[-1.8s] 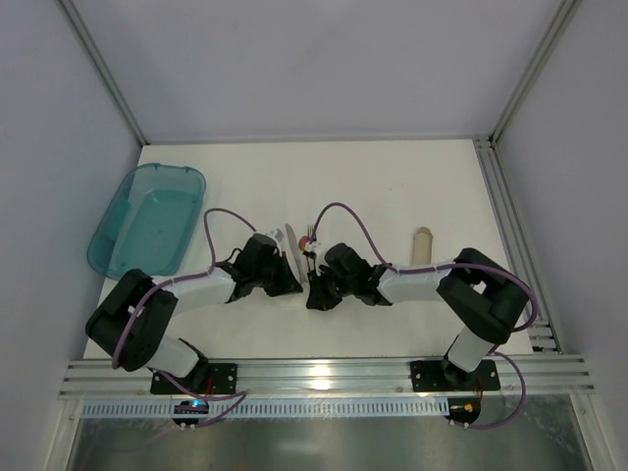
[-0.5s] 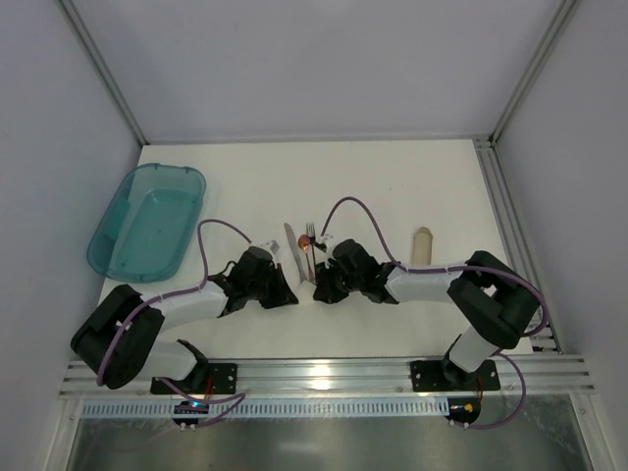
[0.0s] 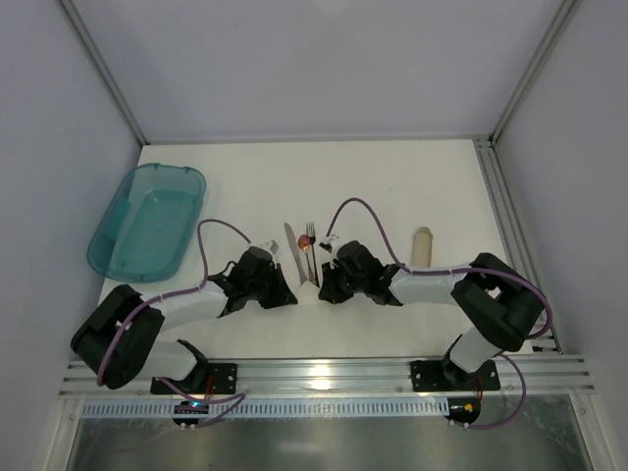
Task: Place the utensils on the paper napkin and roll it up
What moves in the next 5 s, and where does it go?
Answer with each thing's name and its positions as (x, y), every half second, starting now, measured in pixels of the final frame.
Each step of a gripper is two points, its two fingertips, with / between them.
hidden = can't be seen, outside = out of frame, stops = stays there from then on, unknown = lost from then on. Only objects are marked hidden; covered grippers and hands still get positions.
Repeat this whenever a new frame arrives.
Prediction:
robot's left gripper: (295, 300)/(296, 300) (302, 292)/(303, 292) (305, 292)/(306, 292) stops
robot's right gripper: (321, 295)/(323, 294) (322, 295)/(324, 295) (328, 287)/(341, 286) (332, 278)/(354, 290) (332, 274)/(352, 291) (327, 265)/(346, 281) (313, 265)/(334, 270) (314, 282)/(333, 279) (321, 295)/(331, 291) stops

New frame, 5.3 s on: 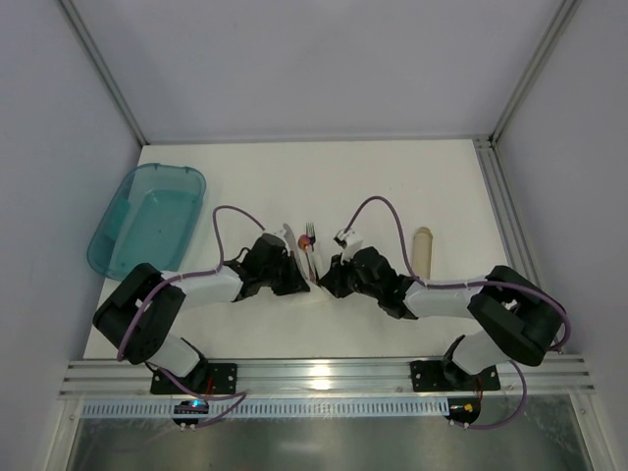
robot's left gripper: (308, 289)/(309, 289) (304, 288)/(308, 287) (286, 276)/(305, 270) (285, 277)/(306, 270) (287, 277)/(305, 271) (293, 276)/(299, 274) (287, 279)/(296, 277) (290, 279)/(291, 279) stops
robot's right gripper: (320, 281)/(321, 280) (314, 285)/(314, 285) (311, 287)/(311, 287) (307, 290)/(307, 290) (305, 291)/(307, 289) (303, 292)/(307, 289) (305, 295)/(309, 292) (305, 294)/(309, 292) (305, 294)/(307, 293) (307, 304)/(308, 303) (304, 283)/(305, 283)

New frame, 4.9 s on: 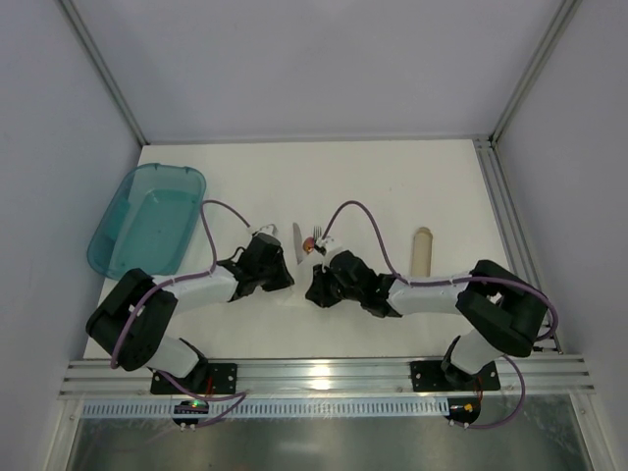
robot's left gripper: (292, 281)/(292, 281) (293, 281)/(293, 281) (293, 281)/(293, 281) (293, 281)/(293, 281) (293, 281)/(293, 281) (293, 281)/(293, 281) (292, 281)/(293, 281) (292, 281)/(292, 281) (289, 284)/(290, 284) (261, 294)/(279, 285) (267, 291)/(284, 283)
robot's right gripper: (307, 294)/(308, 293) (292, 249)/(292, 249) (297, 254)/(297, 254) (300, 253)/(301, 253) (305, 253)/(305, 253) (308, 252)/(309, 252) (304, 250)/(305, 250) (300, 272)/(300, 272) stops

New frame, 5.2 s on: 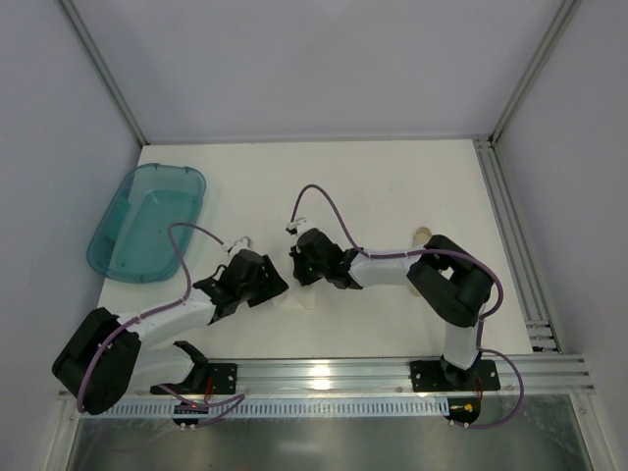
robot's left gripper: (270, 293)/(286, 285) (272, 300)/(286, 291) (254, 295)/(271, 287) (265, 286)/(282, 279) (273, 289)/(289, 282) (276, 289)/(290, 281) (278, 295)/(290, 285) (277, 299)/(289, 289) (269, 291)/(284, 282) (282, 282)/(285, 280) (294, 279)/(294, 279)

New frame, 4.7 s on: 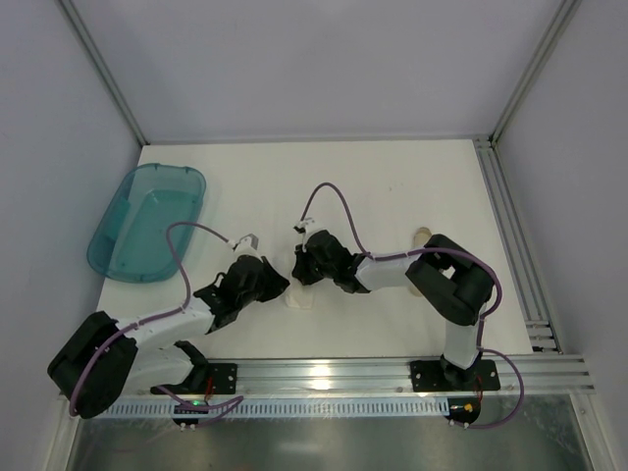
white paper napkin: (300, 277) (305, 278) (309, 279) (311, 280) (312, 280) (313, 280) (314, 280) (317, 280) (320, 280) (322, 280) (325, 278)
robot's left gripper: (287, 281)/(288, 281) (297, 279)/(297, 279) (297, 279)/(298, 279) (302, 279)/(302, 279) (307, 279)/(307, 279) (309, 279)/(310, 279) (322, 282)/(323, 282) (327, 282)/(327, 282) (332, 283)/(332, 283) (338, 288)/(339, 288) (341, 288)/(342, 288)
robot's right gripper: (294, 274)/(294, 274) (294, 274)/(294, 274) (302, 281)/(302, 281) (303, 285)/(303, 285) (303, 287)/(304, 287) (314, 295)/(314, 294) (316, 300)/(316, 300) (322, 301)/(322, 301) (325, 308)/(325, 308) (324, 308)/(324, 308) (332, 302)/(341, 302)

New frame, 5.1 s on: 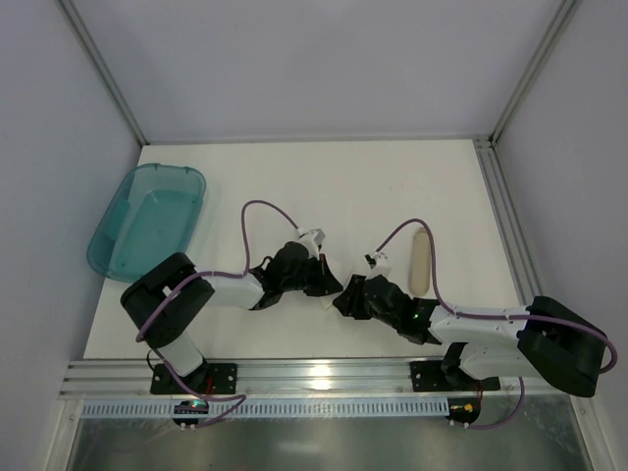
robot's left gripper: (342, 288)/(342, 288) (342, 290)/(343, 290) (344, 289)/(344, 289) (346, 290)/(347, 290) (334, 265)/(342, 265) (325, 290)/(328, 290) (327, 298)/(328, 298) (327, 300)/(329, 300) stops
robot's right gripper: (334, 301)/(344, 302) (335, 300)/(346, 301) (331, 299)/(347, 300) (339, 301)/(341, 301) (336, 300)/(337, 300) (331, 298)/(332, 299) (329, 298)/(331, 299) (341, 295)/(343, 296) (327, 278)/(327, 278) (326, 287)/(326, 287) (326, 288)/(326, 288)

